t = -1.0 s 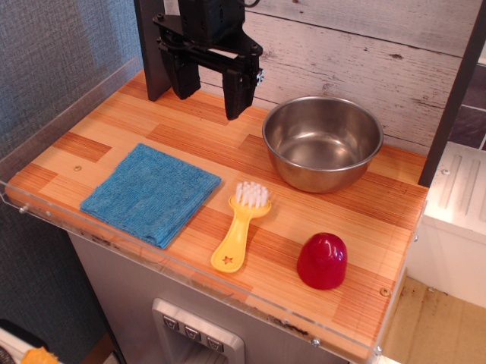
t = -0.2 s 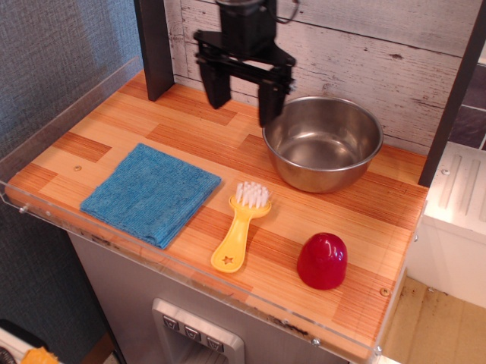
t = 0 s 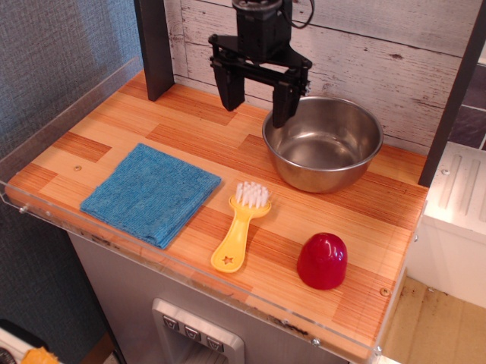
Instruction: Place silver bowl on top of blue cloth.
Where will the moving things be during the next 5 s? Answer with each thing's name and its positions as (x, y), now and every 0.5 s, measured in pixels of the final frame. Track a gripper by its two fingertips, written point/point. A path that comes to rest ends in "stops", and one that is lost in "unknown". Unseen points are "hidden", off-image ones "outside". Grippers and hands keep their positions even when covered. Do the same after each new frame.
silver metal bowl: (323, 143) (322, 143) (321, 143) (310, 122) (298, 102) (221, 102) (141, 129) (145, 167) (147, 177) stops
black robot gripper: (233, 108)/(279, 126) (242, 126)/(277, 140) (251, 143)/(276, 154) (245, 123)/(262, 129) (239, 102)/(248, 105) (158, 105)/(168, 110) (79, 130)/(90, 137) (85, 162)/(98, 172) (86, 162)/(115, 177) (121, 114)/(161, 129) (177, 55)/(224, 75)

